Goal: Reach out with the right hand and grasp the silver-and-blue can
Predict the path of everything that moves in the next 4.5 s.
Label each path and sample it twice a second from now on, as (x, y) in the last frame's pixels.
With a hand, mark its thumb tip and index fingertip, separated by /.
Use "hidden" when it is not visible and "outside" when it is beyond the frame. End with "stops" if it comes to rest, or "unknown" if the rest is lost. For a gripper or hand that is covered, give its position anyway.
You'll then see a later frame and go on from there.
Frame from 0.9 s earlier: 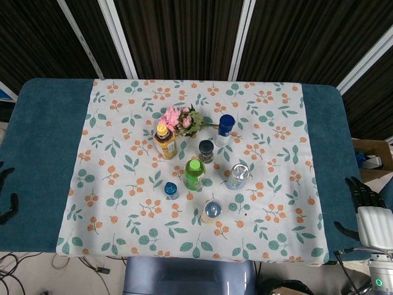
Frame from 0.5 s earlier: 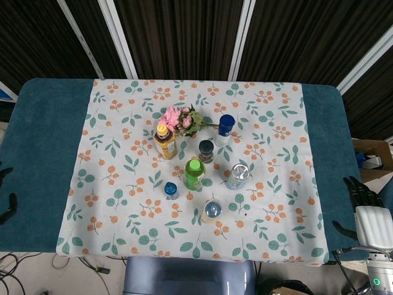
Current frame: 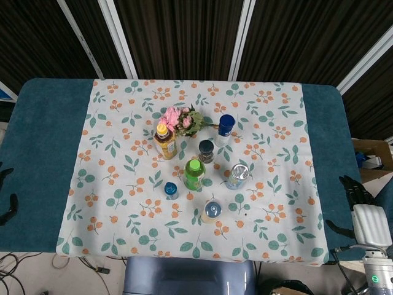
silver-and-blue can: (238, 176) (238, 176) (238, 176) (238, 176) (238, 176) (238, 176) (238, 176) (240, 180) (242, 182) (250, 176)
right robot hand: (327, 221)/(340, 178) (295, 205)/(311, 162) (268, 192)/(282, 153) (250, 187)/(262, 150) (237, 190)/(248, 151) (233, 188)/(240, 154) (231, 191)/(237, 161) (232, 192)/(236, 171) (233, 191)/(237, 174) (240, 185)/(244, 167)

